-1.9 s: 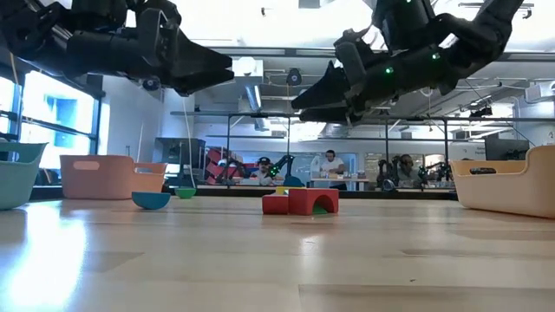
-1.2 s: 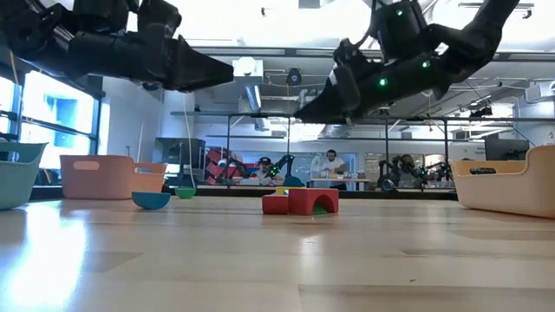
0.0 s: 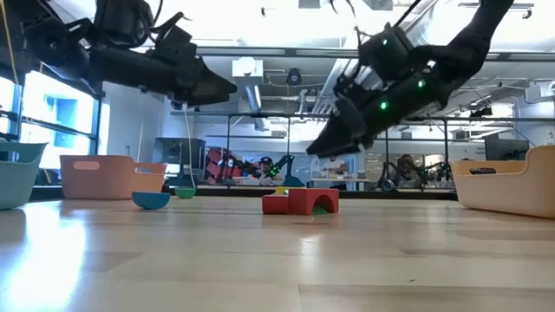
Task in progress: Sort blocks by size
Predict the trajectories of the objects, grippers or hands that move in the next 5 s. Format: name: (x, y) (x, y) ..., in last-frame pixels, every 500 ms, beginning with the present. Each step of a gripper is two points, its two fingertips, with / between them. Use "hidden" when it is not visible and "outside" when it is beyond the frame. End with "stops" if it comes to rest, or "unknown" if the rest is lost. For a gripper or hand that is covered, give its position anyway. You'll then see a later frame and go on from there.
small green block: hidden hidden hidden hidden hidden (517, 154) (510, 159) (505, 166) hidden hidden hidden
robot's right gripper: (306, 151)/(317, 156) (300, 183)/(321, 187) (297, 204)/(318, 204) (319, 181)/(328, 180) (463, 142)/(475, 142) (498, 161)/(514, 159) (489, 169)/(506, 166) (489, 178)/(502, 173) (483, 185)/(500, 176) (423, 134)/(439, 132) (344, 96)/(348, 109)

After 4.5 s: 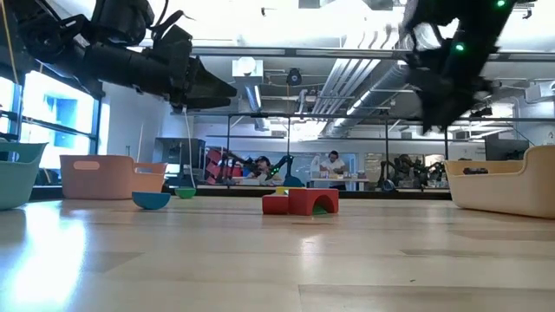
red arch block: (313, 201) (313, 201) (313, 201) (313, 201) (313, 201) (313, 201) (313, 201) (313, 201) (312, 198) (328, 194) (301, 137)
robot's left gripper: (232, 103)/(237, 94) (234, 93)/(239, 83) (235, 78)/(239, 71) (233, 100)/(236, 96) (235, 94)/(239, 90) (235, 94)/(240, 89) (237, 91)/(241, 84) (239, 85)/(242, 77) (239, 86)/(242, 78) (239, 86)/(242, 78) (245, 64)/(240, 71)
robot's right gripper: (423, 134)/(439, 132) (344, 96)/(348, 109) (346, 91)/(348, 102) (346, 92)/(348, 103) (347, 95)/(349, 105) (347, 95)/(349, 106) (359, 116)/(348, 125) (330, 166)/(317, 165) (320, 197)/(308, 193) (327, 204)/(323, 203) (287, 122)/(289, 126)

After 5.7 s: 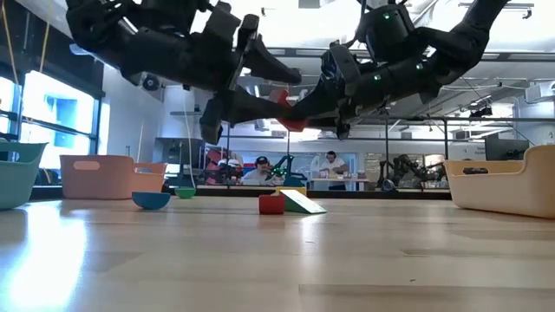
red arch block: (289, 110) (289, 111) (291, 114) (278, 106) (255, 91) (168, 97) hidden hidden hidden hidden hidden
robot's left gripper: (301, 81)/(293, 111) (300, 86)/(293, 115) (295, 104)/(290, 118) (293, 106)/(289, 118) (274, 85)/(272, 97) (119, 94)/(112, 97) outside outside (85, 54)/(75, 51) (160, 120)/(168, 126) (206, 148)/(222, 147)
robot's right gripper: (284, 117)/(286, 122) (285, 117)/(286, 123) (286, 119)/(287, 125) (289, 120)/(292, 133) (308, 102)/(316, 108) (303, 97)/(310, 101) (302, 94)/(308, 98) (301, 90)/(307, 95) (301, 91)/(307, 96) (307, 106)/(312, 111) (305, 98)/(310, 104)

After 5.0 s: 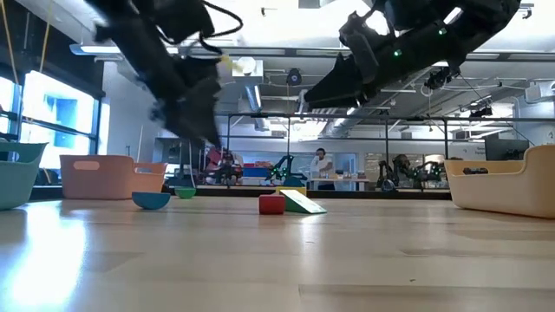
green triangular block: (299, 203) (299, 203) (300, 203) (301, 198) (278, 177) (204, 147) (128, 139) hidden hidden hidden hidden
robot's left gripper: (206, 148)/(222, 147) (302, 171)/(287, 176) (306, 201)/(287, 207) (300, 209)/(293, 211) (280, 180)/(274, 181) (195, 142)/(193, 144) (118, 139)/(123, 141) (112, 167)/(117, 169) (115, 168)/(124, 171) (131, 141)/(142, 143) (188, 136)/(196, 135)
robot's right gripper: (305, 98)/(310, 104) (304, 95)/(309, 104) (303, 94)/(309, 103) (310, 104)/(314, 112) (337, 105)/(343, 108) (341, 110)/(348, 113) (338, 105)/(345, 108) stops

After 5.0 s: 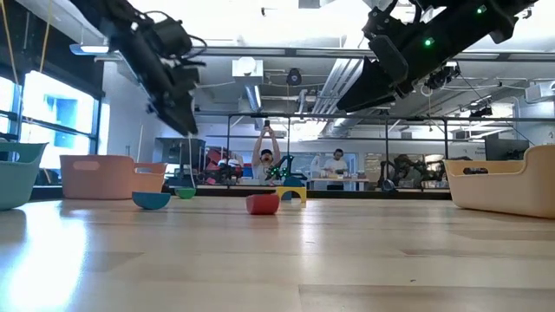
green half-round block: (185, 192) (185, 192) (185, 192) (190, 191) (219, 183) (249, 164) (274, 148) (275, 149) (277, 150) (315, 155) (457, 145)
robot's left gripper: (188, 136)/(196, 135) (188, 173)/(198, 177) (181, 186)/(191, 190) (181, 198)/(187, 200) (215, 189)/(216, 188) (267, 166)/(265, 161) (273, 161)/(269, 155) (274, 160)/(270, 154) (274, 161)/(270, 154) (271, 166)/(269, 156) (262, 151)/(265, 146)
robot's right gripper: (338, 106)/(345, 109) (336, 103)/(344, 107) (336, 103)/(344, 107) (336, 104)/(344, 107) (337, 108)/(343, 109) (305, 142)/(304, 130) (289, 126)/(277, 110) (277, 155)/(265, 133) (273, 150)/(269, 143) (309, 151)/(307, 148) (444, 145)/(446, 143)

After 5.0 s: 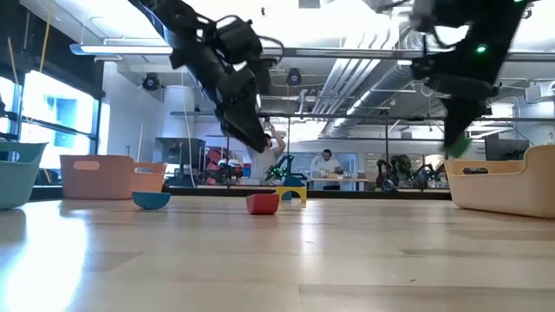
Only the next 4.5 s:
green half-round block: (457, 145) (507, 173) hidden hidden hidden hidden hidden hidden hidden hidden
robot's left gripper: (262, 151)/(265, 146) (244, 125)/(248, 119) (248, 102)/(253, 91) (252, 93)/(256, 82) (254, 86)/(258, 76) (271, 92)/(276, 83) (277, 132)/(283, 125) (282, 135)/(287, 130) (270, 150)/(280, 149) (260, 176)/(267, 175)
robot's right gripper: (444, 145)/(446, 143) (490, 174)/(497, 173) (497, 194)/(510, 189) (448, 139)/(462, 133) (375, 108)/(387, 110) (375, 115)/(386, 121) (375, 115)/(386, 121) (366, 92)/(369, 100) (356, 54)/(357, 62) (358, 71)/(360, 78)

